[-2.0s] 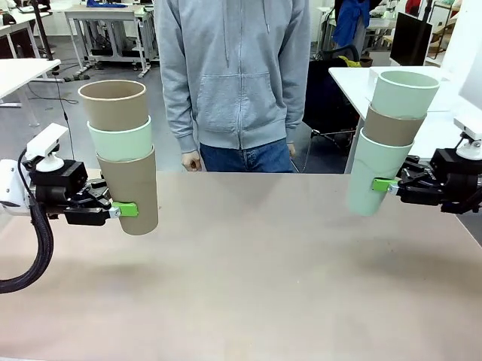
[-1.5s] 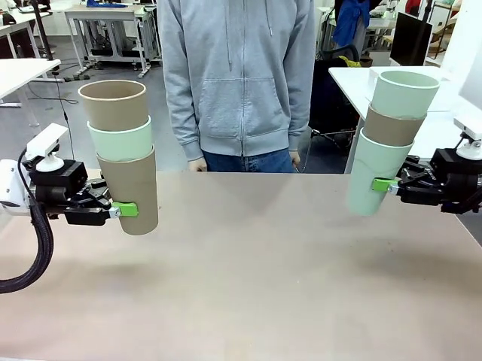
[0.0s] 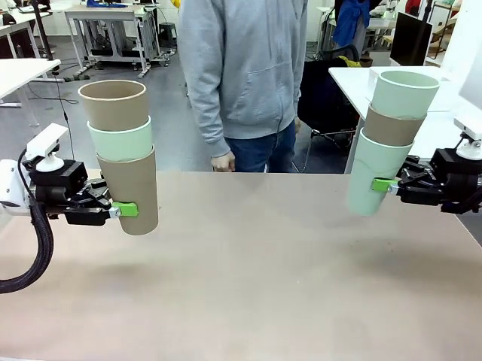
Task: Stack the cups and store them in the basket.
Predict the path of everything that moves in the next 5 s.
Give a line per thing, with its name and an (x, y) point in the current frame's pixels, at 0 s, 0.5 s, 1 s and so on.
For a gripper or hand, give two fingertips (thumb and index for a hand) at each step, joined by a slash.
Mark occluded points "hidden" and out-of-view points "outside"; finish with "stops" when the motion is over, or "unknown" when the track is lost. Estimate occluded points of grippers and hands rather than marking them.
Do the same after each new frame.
white plastic basket: (411, 90) (411, 90) (411, 90) (410, 89) (407, 88) (398, 85) (389, 78) (384, 71) (376, 67) (349, 85) (313, 112)
hand on the left: (233, 168)/(228, 173) (273, 152)/(268, 156) (327, 128)/(323, 133) (375, 93)/(375, 102) (383, 77)/(385, 86) (388, 77)/(391, 86) (392, 72)/(396, 83) (385, 64)/(387, 78) (374, 59)/(373, 77) (330, 72)/(331, 96) (273, 92)/(275, 119)
hand on the right: (295, 129)/(297, 134) outside outside outside outside outside (371, 56)/(372, 58) (370, 48)/(371, 50) (370, 43)/(371, 45) (368, 57)/(368, 62) (354, 79)/(353, 88)

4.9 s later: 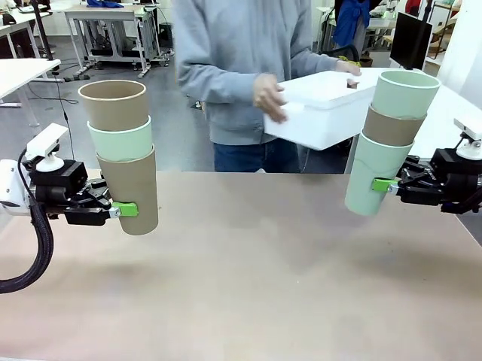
brown-green-brown cup stack: (123, 154) (123, 154) (123, 154) (123, 154) (123, 154) (123, 154) (123, 154) (123, 154) (125, 154) (166, 143) (212, 161)
white plastic basket: (321, 108) (284, 130) (246, 153) (245, 193) (252, 205) (256, 208) (256, 206) (252, 205) (256, 205) (257, 204) (256, 201)
hand on the left: (283, 89)/(285, 118) (233, 104)/(231, 125) (183, 119)/(177, 131) (173, 154)/(166, 164) (176, 167)/(169, 178) (179, 170)/(172, 182) (178, 167)/(171, 179) (172, 186)/(167, 195) (174, 196)/(170, 204) stops
hand on the right: (359, 74)/(356, 83) (336, 98)/(338, 108) (314, 123)/(320, 133) (320, 166)/(326, 174) (328, 178)/(334, 187) (333, 181)/(339, 188) (334, 179)/(340, 188) (324, 158)/(332, 167) (324, 150)/(333, 158) (326, 148)/(335, 156) (326, 147)/(336, 156)
robot's left gripper: (138, 209)/(151, 185) (138, 209)/(151, 185) (138, 209)/(151, 185) (138, 209)/(151, 185) (138, 209)/(151, 185) (138, 209)/(151, 185) (138, 209)/(151, 185) (138, 209)/(151, 185) (138, 209)/(151, 185) (158, 192)/(168, 170) (192, 201)/(195, 182)

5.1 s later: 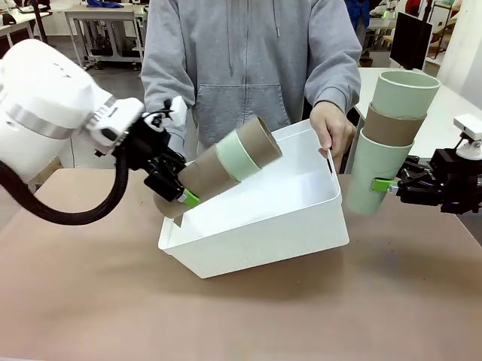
brown-green-brown cup stack: (221, 166) (244, 186) (254, 198) (259, 207) (261, 210) (254, 220) (246, 226) (237, 224) (232, 222) (230, 221) (241, 226)
white plastic basket: (256, 200) (255, 200) (257, 198) (260, 198) (263, 198) (263, 198) (258, 197) (247, 196) (243, 196) (241, 194) (235, 191)
hand on the left: (174, 193)/(170, 201) (170, 190)/(167, 199) (173, 189)/(170, 197) (177, 187)/(173, 196) (180, 188)/(174, 197) (179, 188)/(174, 196) (174, 185)/(170, 193) (164, 166)/(159, 176) (160, 154)/(154, 165) (160, 146)/(153, 159) (162, 127)/(155, 145)
hand on the right: (326, 147)/(336, 156) (324, 147)/(333, 156) (326, 145)/(335, 154) (330, 145)/(339, 154) (333, 146)/(342, 155) (333, 147)/(342, 156) (330, 150)/(339, 157) (329, 160)/(336, 167) (329, 167)/(336, 174) (328, 173)/(334, 180) (321, 186)/(327, 192)
robot's left gripper: (196, 203)/(198, 184) (221, 215)/(219, 196) (231, 227)/(229, 208) (236, 233)/(235, 215) (239, 240)/(238, 220) (237, 238)/(237, 216) (218, 206)/(220, 186) (134, 156)/(147, 138) (60, 159)/(84, 141) stops

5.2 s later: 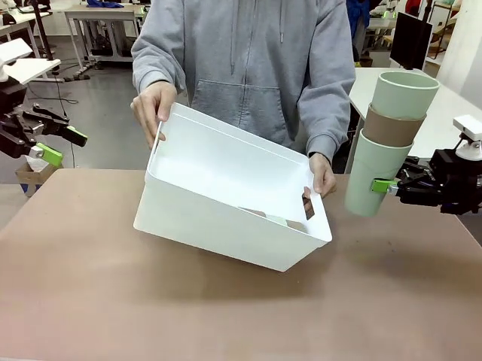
brown-green-brown cup stack: (249, 230) (250, 232) (249, 234) (251, 236) (254, 238) (255, 237) (255, 236) (255, 237) (257, 233) (260, 228) (271, 211)
green-brown-green cup stack: (388, 141) (383, 140) (329, 109) (271, 120) (252, 155) (243, 172) (236, 188) (242, 199) (246, 198) (250, 195) (261, 185)
white plastic basket: (233, 189) (233, 192) (232, 194) (234, 196) (237, 196) (238, 195) (238, 194) (239, 197) (240, 194) (241, 191) (246, 181)
hand on the left: (163, 120)/(156, 139) (165, 123)/(157, 141) (164, 125)/(158, 143) (165, 127)/(158, 145) (168, 127)/(160, 146) (170, 127)/(163, 146) (170, 126)/(163, 144) (172, 131)/(165, 147) (170, 131)/(163, 148) (168, 130)/(161, 147) (162, 134)/(157, 148)
hand on the right: (318, 191)/(324, 196) (319, 195)/(325, 200) (319, 197)/(324, 203) (321, 199)/(325, 204) (322, 199)/(327, 204) (323, 199)/(328, 204) (323, 198)/(328, 203) (322, 201)/(327, 206) (324, 194)/(330, 199) (328, 185)/(333, 191) (335, 157)/(341, 164)
robot's right gripper: (363, 166)/(371, 183) (361, 165)/(367, 182) (327, 134)/(322, 152) (289, 144)/(276, 165) (275, 165)/(263, 187) (265, 182)/(255, 204) (259, 191)/(250, 214) (259, 185)/(249, 212) (266, 171)/(257, 198) (343, 131)/(342, 157) (420, 137)/(430, 156)

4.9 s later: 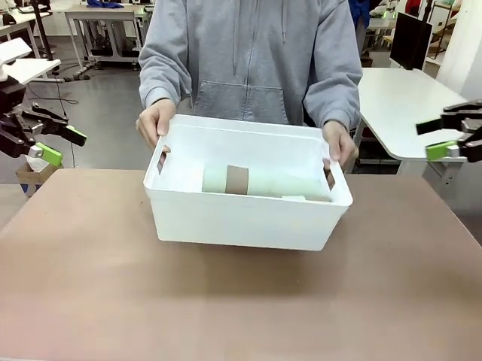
green-brown-green cup stack: (261, 186) (262, 181) (263, 170) (261, 148) (271, 127) (302, 109) (343, 89) (378, 78) (401, 83) (413, 96) (413, 96)
white plastic basket: (246, 182) (247, 178) (247, 167) (249, 146) (268, 128) (307, 109) (349, 85) (383, 73) (405, 77) (418, 92) (418, 92)
hand on the left: (162, 134)/(157, 148) (162, 135)/(157, 148) (167, 125)/(162, 137) (176, 106)/(172, 120) (203, 98)/(205, 120) (260, 88)/(265, 113) (326, 71)/(330, 93) (379, 63)/(381, 81) (415, 71)/(413, 85) (430, 88)/(429, 101) (416, 95)/(414, 107)
hand on the right: (335, 159)/(341, 165) (335, 148)/(341, 156) (332, 136)/(339, 145) (322, 119)/(328, 128) (317, 96)/(322, 101) (336, 74)/(337, 77) (357, 54)/(356, 58) (372, 45)/(370, 49) (383, 52)/(381, 55) (398, 64)/(395, 67) (397, 62)/(398, 65)

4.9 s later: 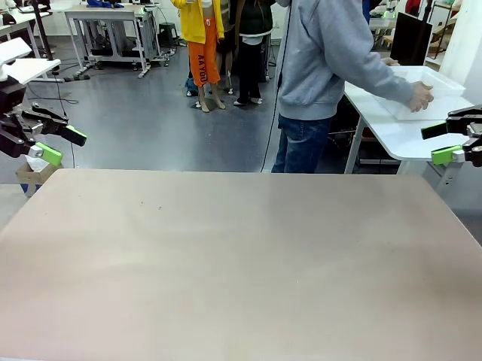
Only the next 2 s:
hand on the left: (432, 87)/(432, 100) (349, 128)/(345, 135) (313, 144)/(308, 149) (309, 143)/(304, 148) (304, 142)/(300, 148)

